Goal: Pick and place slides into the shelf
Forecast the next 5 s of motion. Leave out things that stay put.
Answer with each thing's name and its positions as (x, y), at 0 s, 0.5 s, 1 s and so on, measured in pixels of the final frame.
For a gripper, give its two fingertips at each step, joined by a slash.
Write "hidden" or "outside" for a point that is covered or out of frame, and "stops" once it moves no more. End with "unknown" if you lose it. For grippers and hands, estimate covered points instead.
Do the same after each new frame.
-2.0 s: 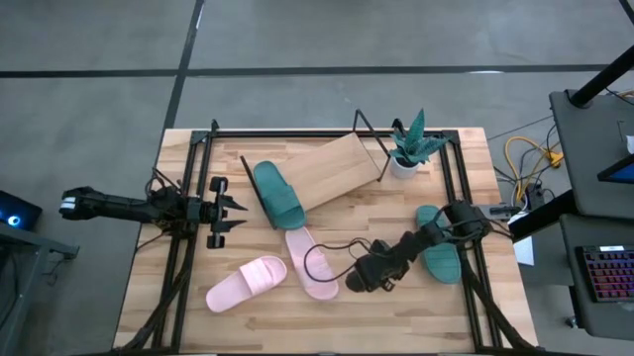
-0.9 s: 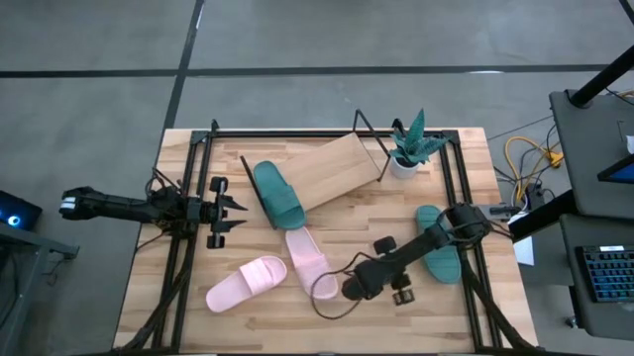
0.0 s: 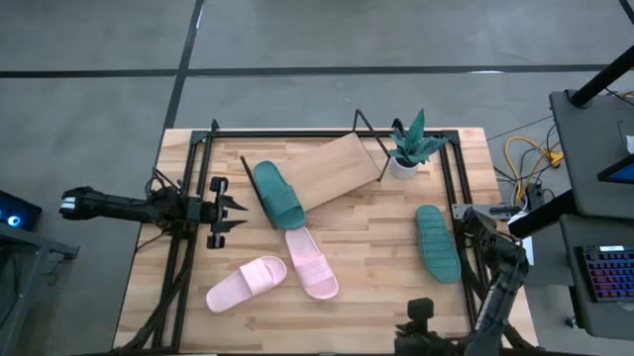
green slide sandal: (437, 243) (437, 243) (437, 243) (437, 243) (438, 243) (441, 240) (442, 238) (444, 236) (445, 234) (436, 236) (404, 242)
robot's right gripper: (397, 330)/(397, 326) (423, 309)/(423, 309) (420, 303)/(421, 299) (422, 299)/(425, 285) (425, 287)/(429, 275) (431, 274)/(437, 264) (430, 273)/(439, 264) (429, 263)/(439, 256) (435, 256)/(439, 254) (431, 260)/(432, 260) (405, 254)/(405, 254)

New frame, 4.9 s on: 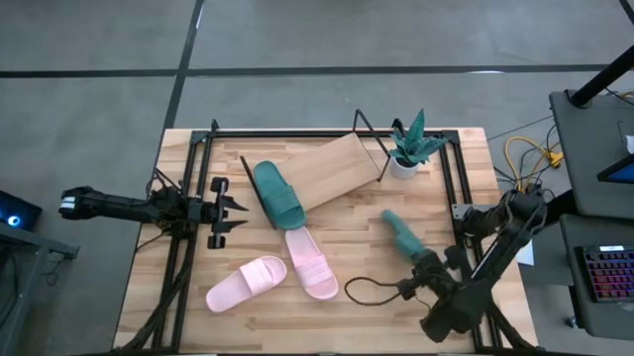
green slide sandal: (407, 240) (392, 249) (369, 253) (364, 253) (364, 253) (364, 253) (364, 253) (363, 253) (361, 252) (358, 252) (354, 251)
robot's right gripper: (411, 257)/(412, 256) (395, 252)/(395, 252) (394, 252)/(394, 252) (372, 270)/(374, 263) (355, 254)/(362, 241) (357, 254)/(361, 240) (361, 253)/(364, 236) (364, 247)/(367, 234) (366, 243)/(367, 237) (371, 239)/(371, 238) (357, 236)/(357, 236)

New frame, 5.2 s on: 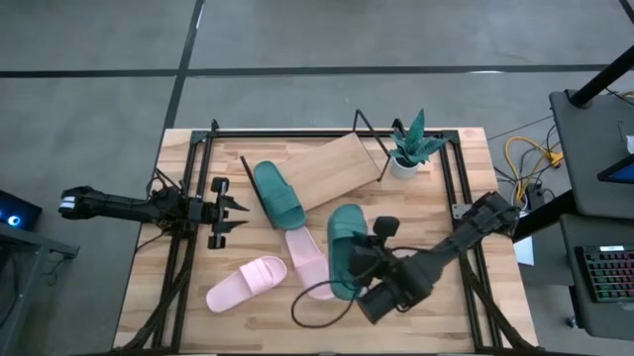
green slide sandal: (348, 251) (353, 242) (348, 258) (327, 307) (318, 300) (319, 299) (321, 300) (324, 302) (327, 285) (333, 237) (337, 203)
robot's left gripper: (251, 213)/(250, 222) (250, 213)/(250, 222) (238, 247)/(236, 254) (239, 246)/(237, 253) (263, 244)/(258, 257) (282, 245)/(277, 260) (289, 255)/(284, 269) (296, 269)/(293, 275) (290, 263)/(290, 264) (309, 222)/(309, 223) (313, 209)/(313, 210)
robot's right gripper: (353, 234)/(353, 233) (363, 225)/(363, 224) (355, 239)/(356, 239) (324, 286)/(324, 286) (314, 280)/(314, 279) (316, 278)/(316, 277) (317, 277)/(317, 276) (317, 275)/(317, 275) (339, 259)/(340, 252) (370, 272)/(372, 260) (367, 267)/(368, 258)

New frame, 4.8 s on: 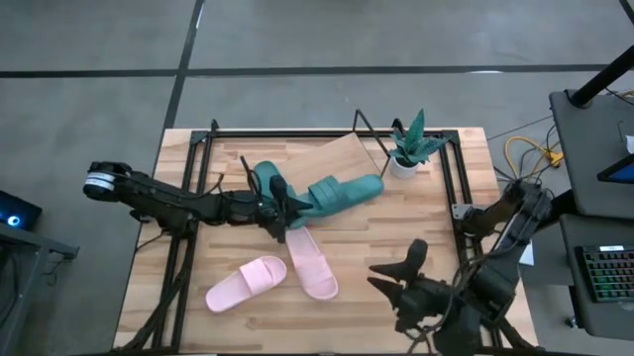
green slide sandal: (335, 198) (341, 212) (346, 220) (347, 224) (353, 229) (353, 238) (350, 247) (351, 249) (353, 249) (345, 215) (348, 211)
robot's left gripper: (312, 207)/(312, 208) (314, 218)/(314, 219) (315, 226)/(315, 227) (315, 229)/(315, 230) (310, 228)/(308, 238) (287, 243)/(282, 256) (319, 240)/(315, 251) (336, 235)/(332, 245) (336, 239)/(335, 240) (326, 203)/(326, 203) (317, 186)/(317, 186)
robot's right gripper: (368, 276)/(369, 267) (363, 259)/(365, 245) (366, 243)/(368, 228) (367, 232)/(369, 219) (370, 231)/(371, 227) (373, 240)/(373, 237) (367, 247)/(368, 244) (368, 248)/(368, 245) (367, 248)/(368, 245) (371, 246)/(375, 234) (362, 246)/(364, 235)

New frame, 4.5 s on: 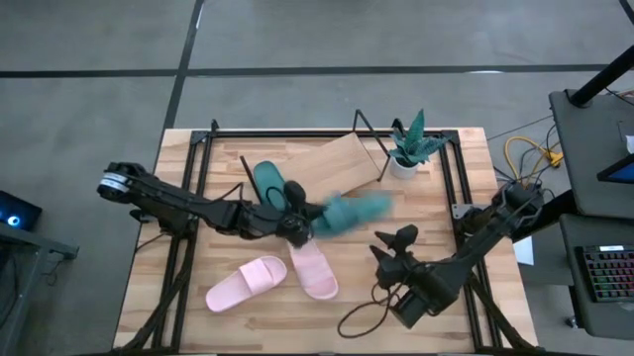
green slide sandal: (345, 215) (348, 211) (352, 207) (355, 203) (355, 200) (356, 202) (361, 209) (351, 240) (333, 274) (334, 263) (336, 252)
robot's left gripper: (326, 203)/(326, 203) (317, 186)/(317, 186) (327, 201)/(327, 201) (334, 208)/(334, 208) (335, 209)/(335, 209) (336, 210)/(336, 211) (326, 204)/(327, 217) (300, 219)/(297, 236) (288, 226)/(284, 242) (282, 244)/(275, 259) (296, 252)/(289, 268)
robot's right gripper: (371, 246)/(375, 234) (362, 246)/(364, 235) (349, 239)/(349, 229) (340, 239)/(339, 229) (338, 229)/(338, 225) (340, 228)/(340, 227) (351, 231)/(351, 230) (345, 265)/(345, 264) (351, 333)/(350, 333) (359, 318)/(359, 318) (367, 278)/(367, 277)

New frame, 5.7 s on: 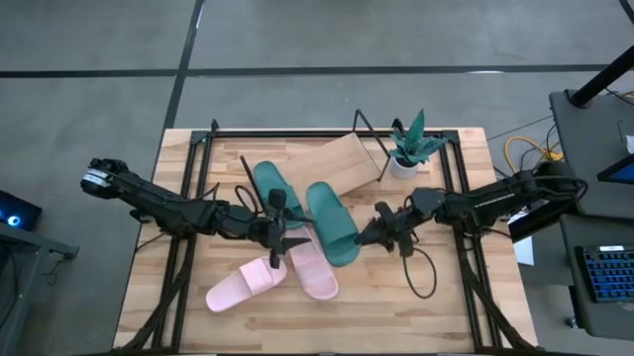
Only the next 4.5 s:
green slide sandal: (332, 223) (333, 205) (323, 201) (322, 197) (321, 194) (321, 192) (321, 192) (321, 191) (321, 192) (316, 191)
robot's left gripper: (312, 221)/(311, 238) (309, 217)/(308, 232) (309, 213)/(309, 229) (308, 200)/(311, 216) (314, 192)/(316, 207) (317, 192)/(319, 207) (315, 192)/(317, 207) (315, 189)/(316, 200) (319, 194)/(319, 194) (314, 185)/(314, 185)
robot's right gripper: (356, 245)/(355, 244) (355, 222)/(355, 221) (344, 214)/(343, 213) (339, 209)/(339, 208) (338, 207)/(338, 206) (338, 208)/(338, 207) (338, 207)/(338, 206) (338, 207)/(338, 206) (338, 208)/(338, 207) (343, 197)/(342, 190)

